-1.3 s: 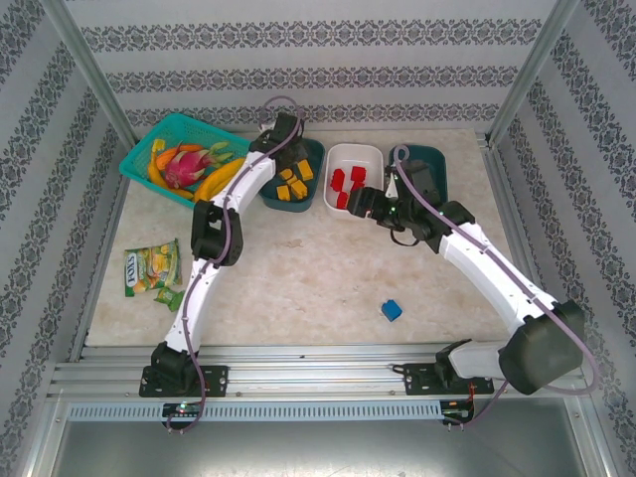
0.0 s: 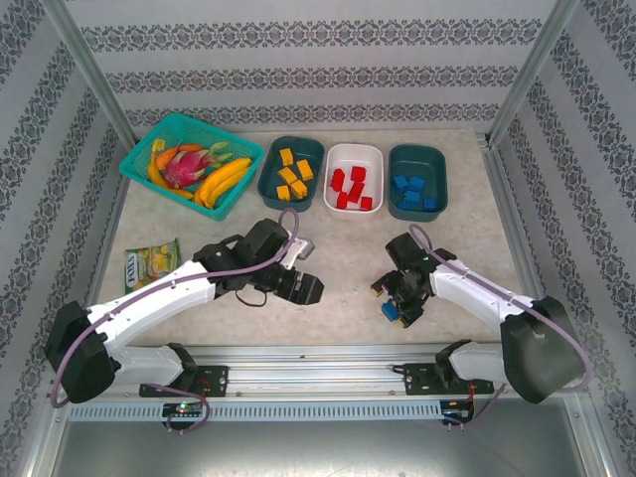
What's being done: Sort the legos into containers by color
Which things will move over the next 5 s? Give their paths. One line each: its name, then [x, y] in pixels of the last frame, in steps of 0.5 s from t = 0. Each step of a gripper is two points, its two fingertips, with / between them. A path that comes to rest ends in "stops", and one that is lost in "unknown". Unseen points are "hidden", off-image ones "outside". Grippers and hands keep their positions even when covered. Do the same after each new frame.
blue lego brick: [392, 310] [391, 293] [397, 244] [410, 175] [415, 163] [418, 167] stops
robot's left gripper: [302, 287]/[322, 295] [299, 290]/[319, 299] [312, 247]/[334, 249] [329, 178]/[350, 172] [344, 167]/[365, 159] [347, 160]/[367, 153] [309, 169]/[340, 159] [190, 228]/[229, 225] [175, 244]/[210, 241] [183, 235]/[217, 233] [183, 228]/[217, 226]
robot's right gripper: [379, 296]/[397, 319] [384, 306]/[394, 318] [389, 228]/[401, 238] [409, 170]/[421, 178] [414, 162]/[425, 169] [412, 166]/[426, 175] [415, 137]/[444, 155] [424, 219]/[462, 229] [423, 233]/[458, 237] [418, 219]/[453, 223] [416, 217]/[451, 220]

